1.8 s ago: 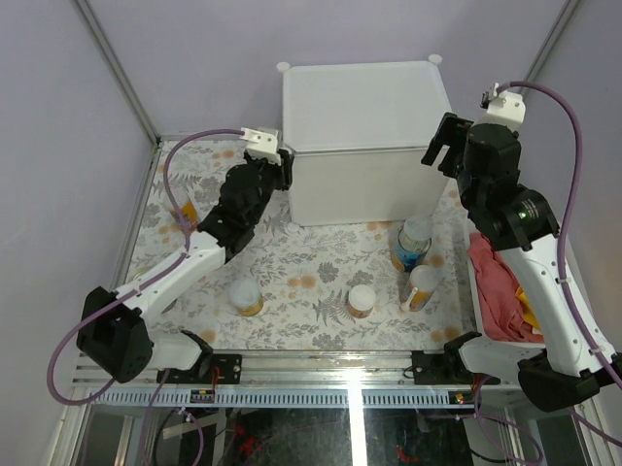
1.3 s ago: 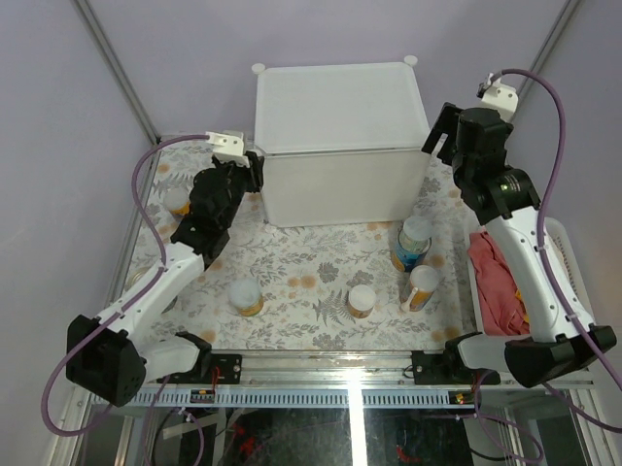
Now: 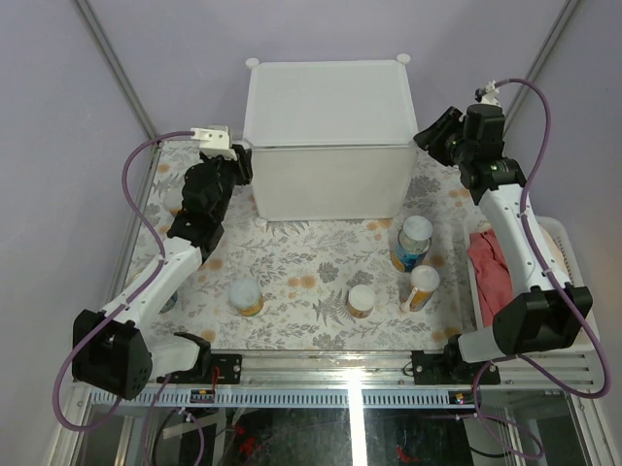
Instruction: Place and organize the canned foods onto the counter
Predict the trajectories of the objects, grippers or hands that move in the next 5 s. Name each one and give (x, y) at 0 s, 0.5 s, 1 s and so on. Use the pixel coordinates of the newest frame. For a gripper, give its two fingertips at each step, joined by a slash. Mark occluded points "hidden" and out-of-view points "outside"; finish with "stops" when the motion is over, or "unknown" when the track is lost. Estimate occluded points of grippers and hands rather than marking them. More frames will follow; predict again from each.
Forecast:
white plastic cube cabinet: (329, 139) (328, 140) (326, 143) (322, 149) (315, 155) (308, 159) stops
left gripper: (251, 149)/(244, 157) (247, 151)/(240, 158) (244, 154)/(236, 160) (238, 161)/(226, 163) (231, 172)/(216, 169) (226, 187)/(209, 180) (225, 189)/(206, 180) (223, 180)/(202, 170) (215, 164)/(200, 152) (199, 159)/(198, 143) (198, 159)/(202, 142)
right gripper: (414, 139)/(426, 149) (413, 142)/(423, 151) (412, 148)/(420, 156) (410, 157)/(417, 165) (406, 164)/(413, 173) (401, 173)/(408, 182) (401, 172)/(410, 183) (401, 171)/(413, 185) (404, 167)/(414, 183) stops

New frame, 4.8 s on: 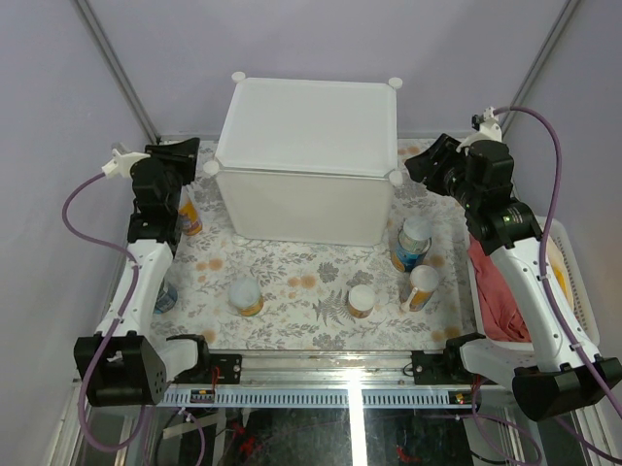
left gripper: (196, 156)/(199, 139) (201, 164)/(206, 146) (207, 172)/(212, 153) (200, 169)/(203, 149) (173, 155)/(167, 131) (174, 181)/(172, 153) (179, 203)/(180, 177) (181, 212)/(182, 183) (183, 211)/(183, 184) (185, 213)/(186, 186) (187, 221)/(189, 194)

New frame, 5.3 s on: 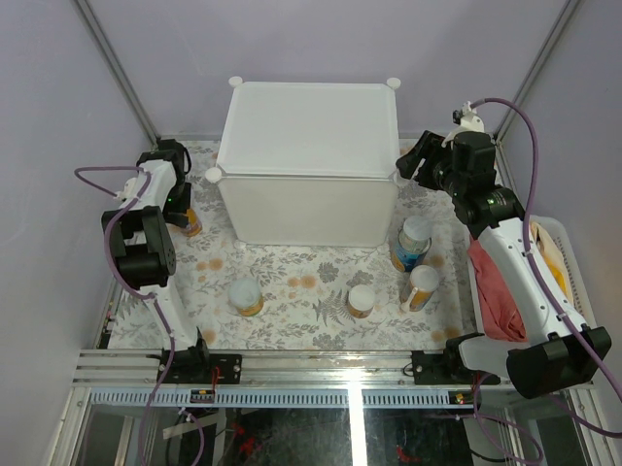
tall orange and blue can with white lid: (183, 213) (183, 208) (177, 194) (171, 168) (173, 134) (189, 112) (215, 104) (244, 106) (262, 109) (270, 111) (272, 111)
left gripper: (187, 223)/(191, 198) (186, 219)/(191, 195) (180, 210)/(188, 183) (174, 189)/(187, 155) (175, 156)/(190, 119) (183, 140)/(200, 98) (200, 134)/(220, 91) (230, 130)/(249, 93) (247, 133)/(267, 95) (254, 135)/(274, 97) (255, 135)/(276, 97)
right gripper: (396, 163)/(404, 178) (396, 163)/(405, 177) (401, 161)/(410, 176) (413, 143)/(421, 163) (390, 118)/(403, 144) (332, 130)/(354, 158) (281, 154)/(308, 183) (256, 175)/(284, 193) (248, 176)/(285, 122) (247, 166)/(286, 109) (247, 160)/(278, 111)

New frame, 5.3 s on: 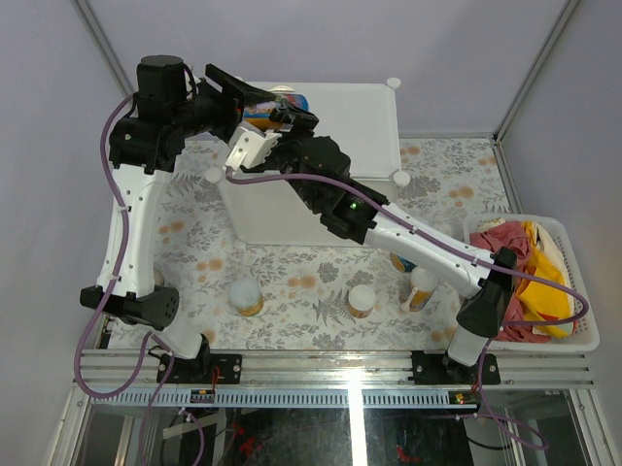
tall orange and blue can with white lid: (273, 111) (276, 112) (278, 116) (278, 118) (279, 116) (281, 114) (283, 111) (287, 107) (290, 102) (294, 98) (294, 103)
left gripper: (256, 135)/(277, 97) (258, 136)/(280, 97) (262, 139)/(283, 102) (263, 141)/(284, 104) (264, 140)/(284, 103) (266, 138)/(286, 101) (269, 136)/(288, 99) (271, 133)/(291, 96) (274, 129)/(295, 93) (276, 126)/(298, 91) (279, 132)/(297, 94)
right gripper: (247, 157)/(273, 113) (249, 155)/(275, 110) (253, 156)/(278, 112) (255, 158)/(279, 113) (257, 156)/(282, 111) (261, 152)/(287, 106) (264, 148)/(292, 101) (267, 145)/(296, 97) (270, 141)/(299, 94) (274, 138)/(303, 93) (284, 136)/(314, 96)

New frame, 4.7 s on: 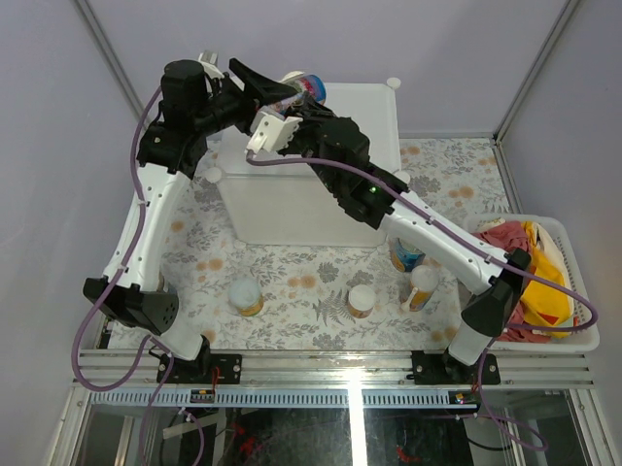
tall orange and blue can with white lid: (294, 98) (294, 106) (296, 116) (295, 145) (290, 203) (292, 265) (300, 291) (307, 306) (313, 305) (317, 304) (322, 303)
left gripper: (277, 127)/(298, 91) (279, 134)/(296, 96) (285, 142)/(302, 106) (286, 168)/(307, 139) (279, 222)/(302, 201) (278, 275)/(308, 267) (278, 295)/(316, 297) (284, 304)/(324, 314) (292, 300)/(328, 316) (295, 295)/(334, 313) (296, 288)/(342, 307)
right gripper: (279, 139)/(305, 98) (286, 135)/(318, 94) (301, 130)/(345, 91) (340, 137)/(382, 117) (375, 156)/(394, 161) (376, 175)/(395, 178) (379, 190)/(398, 192) (382, 196)/(403, 197) (380, 199)/(400, 200) (377, 201)/(397, 202) (372, 202)/(393, 203)

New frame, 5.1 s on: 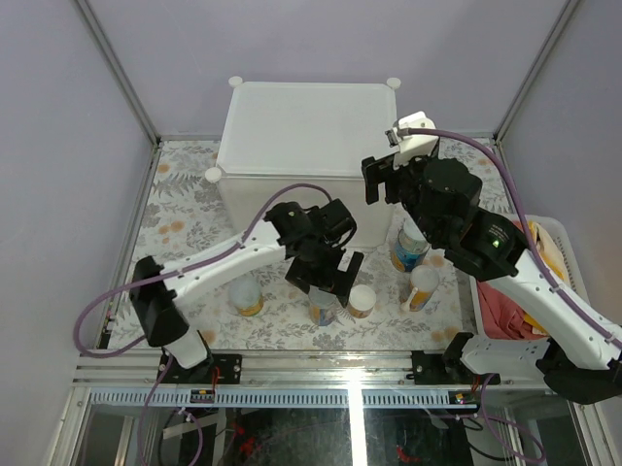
tall orange and blue can with white lid: (323, 303) (323, 303) (323, 303) (323, 303) (323, 303) (323, 303) (323, 303) (322, 303) (320, 304) (314, 301) (298, 291)
left gripper: (296, 286)/(344, 305) (289, 287)/(328, 295) (279, 272)/(309, 268) (270, 256)/(289, 242) (263, 244)/(275, 220) (266, 240)/(278, 214) (267, 239)/(279, 212) (268, 239)/(279, 210) (266, 238)/(277, 209) (260, 240)/(271, 210) (247, 242)/(259, 209)
right gripper: (371, 203)/(392, 203) (368, 233)/(389, 228) (353, 262)/(376, 249) (337, 291)/(364, 270) (323, 313)/(352, 286) (313, 314)/(345, 288) (310, 314)/(342, 290) (305, 311)/(338, 290) (304, 303)/(334, 290) (298, 301)/(327, 287) (282, 297)/(311, 278)

